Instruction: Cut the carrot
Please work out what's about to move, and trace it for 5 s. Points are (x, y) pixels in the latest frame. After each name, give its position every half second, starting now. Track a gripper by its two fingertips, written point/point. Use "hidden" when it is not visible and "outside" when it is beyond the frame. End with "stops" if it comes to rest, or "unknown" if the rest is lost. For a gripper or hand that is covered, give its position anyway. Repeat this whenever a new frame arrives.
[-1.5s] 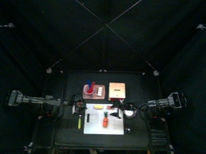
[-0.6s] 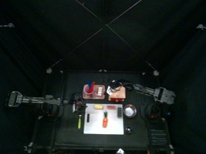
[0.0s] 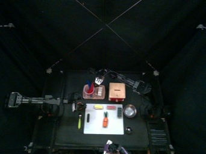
red plastic knife: (91, 88) (92, 88) (92, 88) (92, 88) (99, 89) (106, 89) (109, 95) (109, 103) (109, 104) (109, 104) (109, 110)
robot's left gripper: (86, 99)/(86, 106) (86, 99)/(86, 106) (85, 99)/(86, 106) (85, 99)/(86, 106) (85, 98)/(86, 105) (85, 95)/(86, 102) (86, 94)/(87, 101) (94, 99)/(94, 106) (102, 102)/(101, 109) (103, 104)/(103, 108) (101, 112)/(101, 113)
robot's right gripper: (94, 87)/(96, 82) (91, 85)/(93, 81) (91, 84)/(92, 82) (93, 84)/(94, 83) (97, 84)/(98, 82) (107, 83)/(107, 82) (116, 93)/(116, 91) (116, 103)/(116, 101) (116, 104)/(116, 102) (116, 104)/(116, 103) (116, 113)/(116, 112)

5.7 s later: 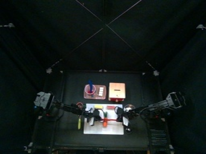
red plastic knife: (109, 120) (108, 120) (107, 120) (106, 120) (106, 120) (107, 120) (110, 120) (119, 123) (124, 121) stops
robot's left gripper: (102, 120)/(102, 122) (101, 121)/(101, 122) (101, 120)/(100, 122) (100, 120)/(99, 122) (100, 120)/(99, 122) (100, 120)/(99, 121) (102, 117)/(101, 122) (103, 115)/(101, 123) (103, 115)/(102, 122) stops
robot's right gripper: (117, 122)/(117, 121) (117, 123)/(117, 122) (116, 122)/(116, 121) (115, 122)/(115, 121) (115, 122)/(115, 121) (115, 122)/(115, 121) (118, 121)/(118, 121) (129, 124)/(128, 123) (131, 121)/(131, 120) (131, 123)/(132, 119) (132, 125)/(133, 119)

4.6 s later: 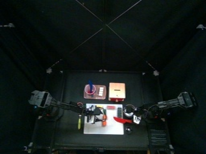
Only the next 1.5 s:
robot's left gripper: (103, 113)/(102, 121) (103, 113)/(102, 121) (98, 110)/(97, 118) (94, 107)/(93, 115)
robot's right gripper: (131, 124)/(132, 119) (132, 125)/(132, 119) (124, 123)/(124, 116) (121, 120)/(122, 114)

